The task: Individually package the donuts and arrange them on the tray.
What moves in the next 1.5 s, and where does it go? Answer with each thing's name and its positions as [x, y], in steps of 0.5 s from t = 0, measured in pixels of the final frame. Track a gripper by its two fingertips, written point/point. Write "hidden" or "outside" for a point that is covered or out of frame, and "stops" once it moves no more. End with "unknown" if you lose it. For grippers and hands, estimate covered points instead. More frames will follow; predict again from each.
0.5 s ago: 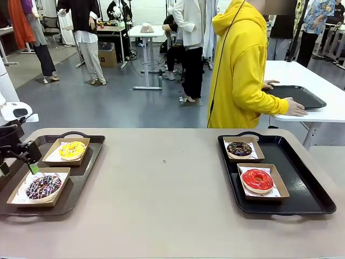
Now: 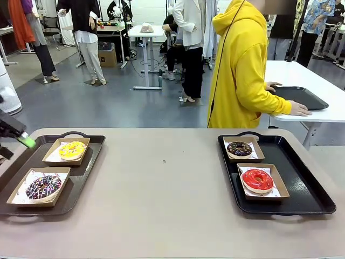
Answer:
robot's left gripper: [31, 149]/[11, 159] outside outside outside

